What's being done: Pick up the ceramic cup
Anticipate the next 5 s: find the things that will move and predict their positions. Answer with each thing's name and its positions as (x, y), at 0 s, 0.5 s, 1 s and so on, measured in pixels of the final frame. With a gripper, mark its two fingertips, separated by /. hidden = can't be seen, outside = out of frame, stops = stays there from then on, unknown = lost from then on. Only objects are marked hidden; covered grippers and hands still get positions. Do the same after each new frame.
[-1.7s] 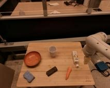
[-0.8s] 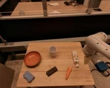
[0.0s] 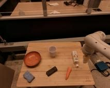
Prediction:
robot's right gripper: (83, 63)/(80, 50) (79, 59)/(75, 47) (74, 57)/(69, 46) (70, 56)/(65, 45) (66, 55)/(60, 45) (63, 55)/(57, 45) (61, 56)/(55, 46) (60, 56)/(53, 48) (59, 57)/(53, 49) (59, 57)/(52, 49) (58, 57)/(52, 50)

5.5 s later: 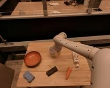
translucent white cup: (53, 52) (53, 52) (53, 51) (54, 49) (54, 49) (54, 48) (54, 48) (54, 47) (54, 47) stops
robot's right gripper: (58, 56)/(52, 50) (57, 55)/(53, 51) (56, 51)/(55, 51) (56, 50)/(55, 49) (56, 49)/(55, 49) (56, 49)/(55, 48) (56, 48)/(55, 48) (56, 48)/(55, 47) (56, 48)/(55, 47) stops

